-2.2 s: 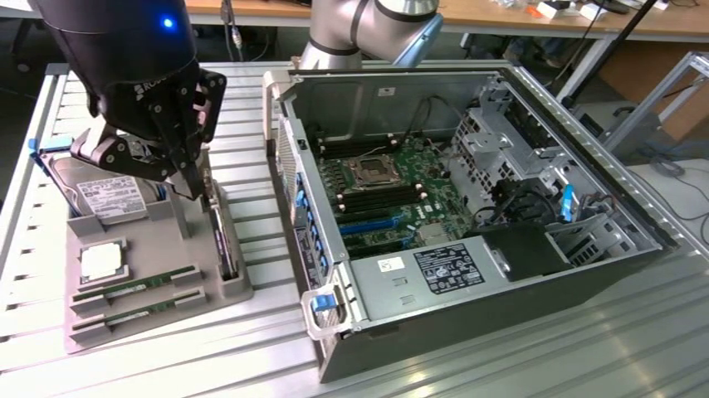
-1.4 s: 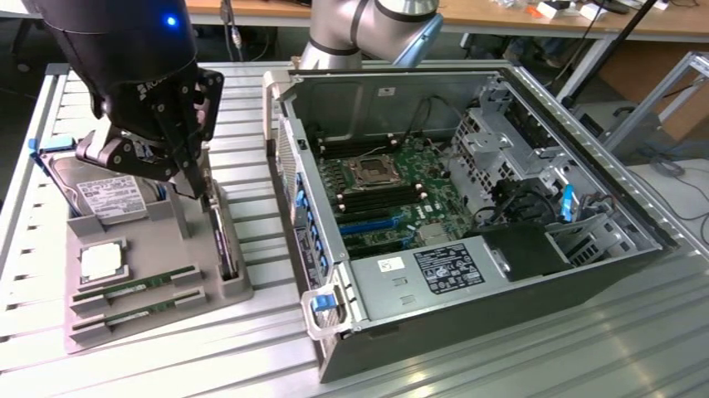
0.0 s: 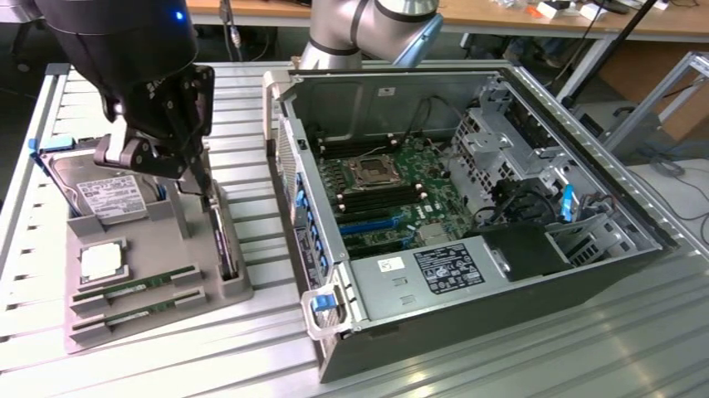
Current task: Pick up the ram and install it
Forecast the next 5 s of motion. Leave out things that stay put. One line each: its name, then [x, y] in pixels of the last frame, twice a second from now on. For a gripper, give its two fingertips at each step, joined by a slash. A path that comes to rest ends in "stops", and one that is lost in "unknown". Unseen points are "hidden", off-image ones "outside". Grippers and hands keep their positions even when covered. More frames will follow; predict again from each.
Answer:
gripper: [193, 187]/[193, 187] [195, 186]/[194, 186] [196, 185]/[196, 185] [197, 184]/[197, 185] [197, 183]/[197, 183] [198, 183]/[198, 183] [199, 182]/[199, 182] [199, 182]/[199, 182] [199, 181]/[199, 181] [174, 186]/[174, 186] [173, 186]/[173, 186]

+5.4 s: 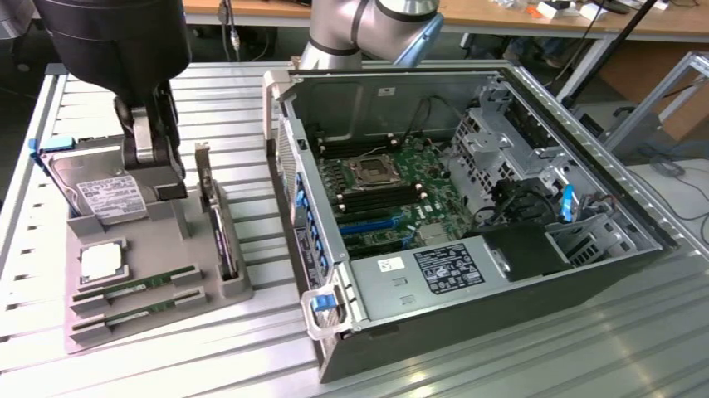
gripper: [172, 180]/[173, 194] [172, 179]/[173, 195] [172, 181]/[173, 197] [172, 183]/[173, 198] [172, 184]/[173, 200] [173, 185]/[174, 201] [173, 188]/[175, 204] [175, 191]/[176, 207] [176, 195]/[177, 210] stops

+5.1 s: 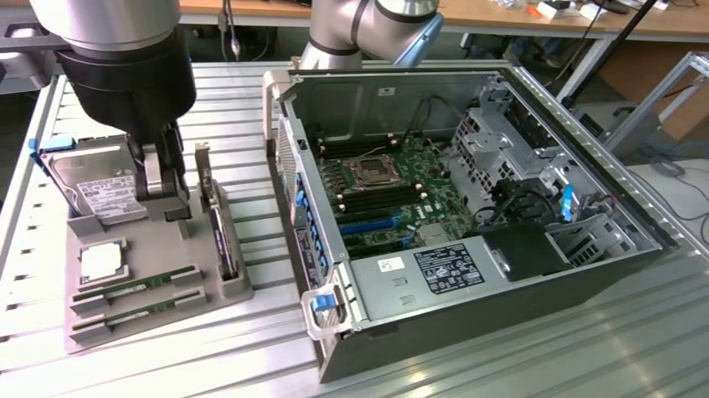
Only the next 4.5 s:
gripper: [177, 200]/[178, 216] [178, 203]/[179, 218] [179, 205]/[180, 221] [179, 207]/[181, 222] [180, 208]/[181, 223] [180, 210]/[182, 225] [181, 213]/[182, 228] [182, 215]/[183, 230] stops

